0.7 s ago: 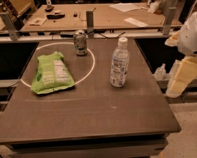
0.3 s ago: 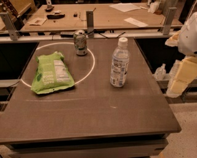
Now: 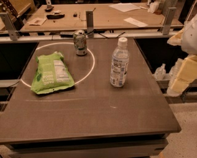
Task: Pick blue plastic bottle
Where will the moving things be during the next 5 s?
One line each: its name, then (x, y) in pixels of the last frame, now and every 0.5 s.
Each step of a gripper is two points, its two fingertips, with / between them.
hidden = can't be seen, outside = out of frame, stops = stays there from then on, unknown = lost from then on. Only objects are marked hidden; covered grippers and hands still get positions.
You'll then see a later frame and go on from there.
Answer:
robot gripper: (170, 94)/(168, 42) (173, 92)/(180, 43) (176, 94)/(186, 47) (176, 97)/(186, 52) (172, 97)/(183, 56) (170, 98)/(182, 58) (161, 98)/(176, 60) (149, 96)/(166, 60) (141, 91)/(157, 57) (135, 88)/(148, 54) (128, 86)/(135, 53)

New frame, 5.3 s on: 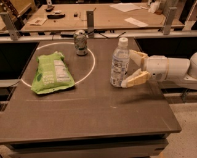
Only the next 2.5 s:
clear plastic bottle with blue label: (120, 64) (119, 64) (119, 64) (119, 63) (120, 52) (121, 42)
robot gripper: (123, 85)/(127, 52) (117, 81)/(121, 54) (112, 77)/(115, 57) (109, 73)/(112, 59) (110, 62)/(112, 49) (110, 53)/(112, 39)

